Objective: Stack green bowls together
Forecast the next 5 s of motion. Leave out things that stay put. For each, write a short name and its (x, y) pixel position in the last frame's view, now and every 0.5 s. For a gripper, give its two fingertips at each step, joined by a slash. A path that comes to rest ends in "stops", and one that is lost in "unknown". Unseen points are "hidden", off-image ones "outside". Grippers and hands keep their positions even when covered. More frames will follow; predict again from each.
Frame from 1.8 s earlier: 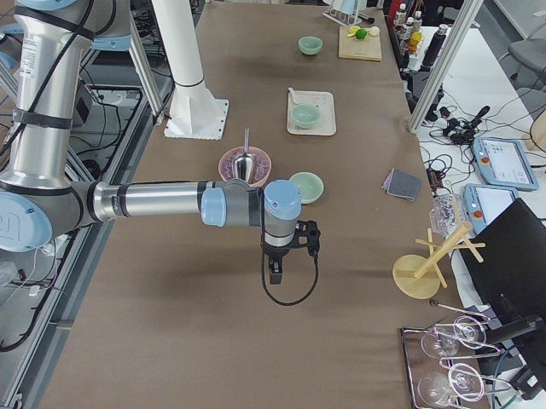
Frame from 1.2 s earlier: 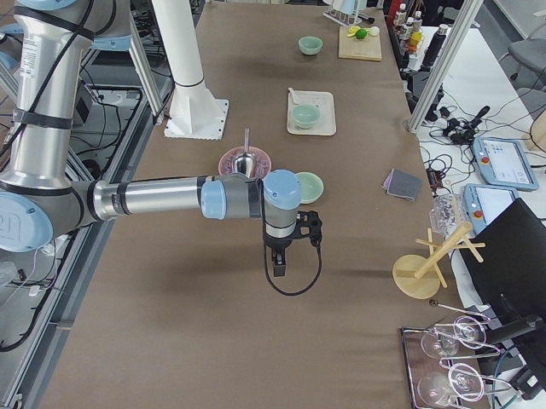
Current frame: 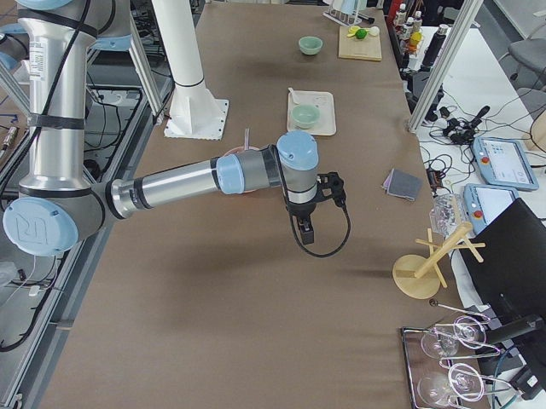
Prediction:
robot's left gripper: outside outside (319, 6)/(315, 13) (315, 20)/(312, 26) (315, 30)/(313, 36) (312, 34)/(311, 37) (310, 36)/(309, 38) (310, 37)/(309, 38) (310, 37)/(310, 37) (315, 35)/(315, 36) (314, 43)/(314, 43)
robot's right gripper: (298, 214)/(306, 241) (302, 208)/(310, 235) (309, 194)/(314, 219) (310, 192)/(313, 216) stops

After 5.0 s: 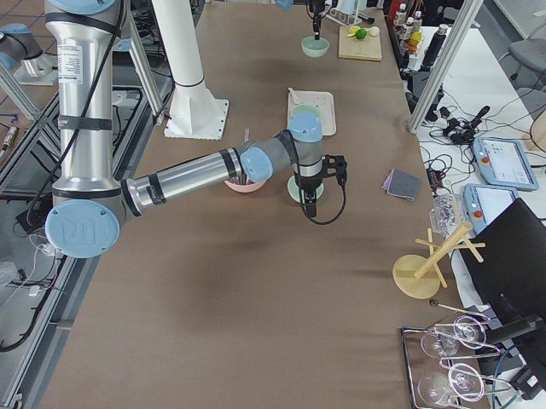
light green bowl: (315, 47) (306, 78) (304, 96) (305, 105) (305, 106) (305, 107) (306, 109) (307, 111) stops
robot's left gripper: (314, 41)/(314, 42) (305, 69)/(305, 69) (301, 87)/(301, 87) (303, 95)/(303, 95) (303, 96)/(303, 96) (303, 96)/(303, 97) (304, 99)/(304, 99) (305, 100)/(305, 101) stops

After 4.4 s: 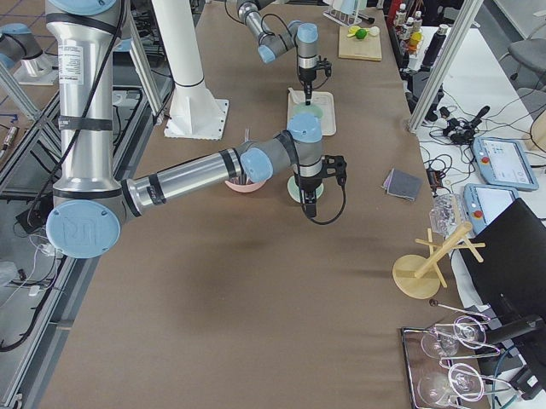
robot's left gripper: (306, 103)/(306, 104) (306, 104)/(306, 104) (306, 97)/(307, 104) (310, 68)/(308, 79) (321, 22)/(317, 30) outside/(317, 3) outside/(315, 0) stops
robot's right gripper: (310, 192)/(312, 215) (310, 192)/(312, 215) (310, 192)/(312, 215) (310, 188)/(314, 210) (312, 184)/(312, 205) (313, 187)/(311, 207) (310, 191)/(306, 210) (304, 196)/(302, 208) (301, 201)/(300, 206) (301, 200)/(300, 205) (301, 198)/(301, 199)

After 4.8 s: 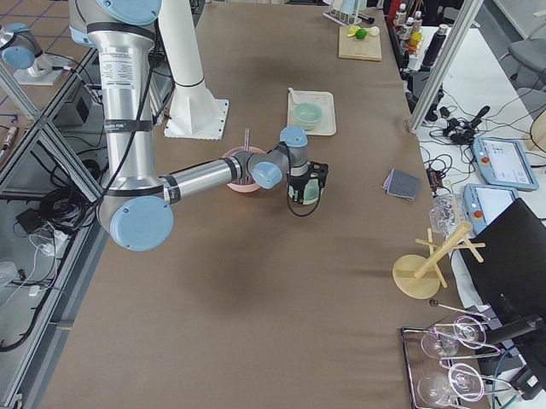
light green bowl: (304, 188) (304, 157) (305, 125) (306, 102) (307, 103) (308, 104) (308, 107) stops
robot's right gripper: (301, 200)/(300, 203) (306, 181)/(306, 182) (313, 136)/(313, 137) (303, 110)/(303, 111) (306, 107)/(306, 107) (305, 110)/(305, 111) (306, 114)/(306, 115) (305, 116)/(305, 117) stops

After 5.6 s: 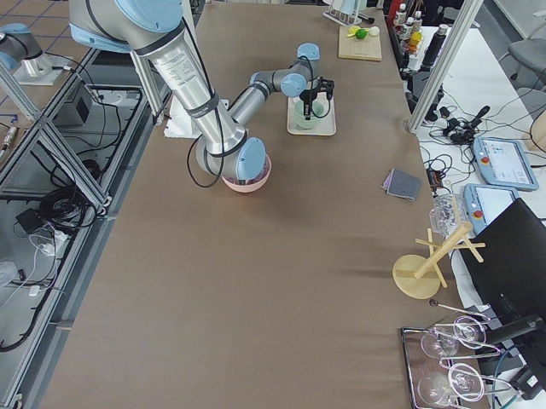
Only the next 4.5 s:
robot's left gripper: outside/(311, 0) outside/(311, 0) outside/(310, 0) outside/(310, 1) outside/(310, 1) outside/(310, 1) outside/(309, 2) outside outside outside
robot's right gripper: (307, 118)/(307, 119) (306, 111)/(305, 119) (320, 105)/(316, 122) (342, 139)/(341, 156) (352, 184)/(357, 204) (334, 235)/(341, 261) (287, 265)/(289, 294) (279, 262)/(280, 291) stops

